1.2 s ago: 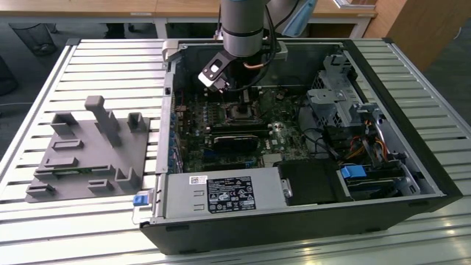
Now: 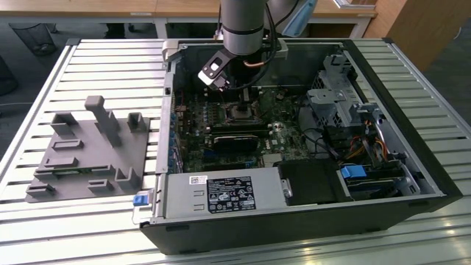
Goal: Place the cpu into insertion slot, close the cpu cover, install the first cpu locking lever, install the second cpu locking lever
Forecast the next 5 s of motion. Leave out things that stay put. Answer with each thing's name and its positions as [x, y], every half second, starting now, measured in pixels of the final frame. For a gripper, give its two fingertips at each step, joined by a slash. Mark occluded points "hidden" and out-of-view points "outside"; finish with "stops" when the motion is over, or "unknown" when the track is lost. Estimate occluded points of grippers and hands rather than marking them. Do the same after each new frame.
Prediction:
gripper: [242, 114]/[242, 114] [242, 114]/[242, 113] [242, 113]/[242, 112] [242, 113]/[242, 112] [242, 112]/[242, 111] [243, 110]/[243, 109] [243, 107]/[243, 107] [243, 104]/[243, 103] stops

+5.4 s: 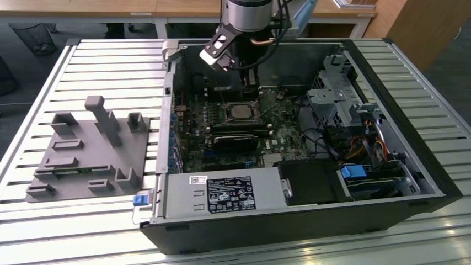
gripper: [247, 103]/[247, 102] [248, 101]/[248, 101] [250, 101]/[250, 100] [255, 100]/[255, 99] [258, 99]/[258, 99] [260, 99]/[260, 98] [263, 99]/[263, 98] [266, 98]/[266, 98] [268, 98]/[268, 98] [271, 99]/[270, 98] [273, 99]/[273, 98]

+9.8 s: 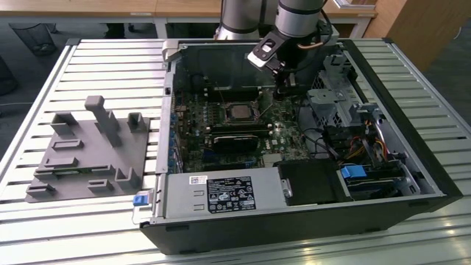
metal CPU socket cover: [263, 102] [263, 102] [262, 102] [261, 102] [259, 101] [258, 101] [256, 101] [250, 103] [243, 110] stops
gripper: [277, 103]/[276, 102] [275, 103]/[275, 102] [272, 103]/[272, 102] [270, 104]/[270, 103] [268, 104]/[267, 103] [265, 104]/[264, 104] [262, 105]/[262, 104] [260, 105]/[260, 104] [257, 106]/[257, 105] [253, 106]/[253, 106] [250, 107]/[249, 106]

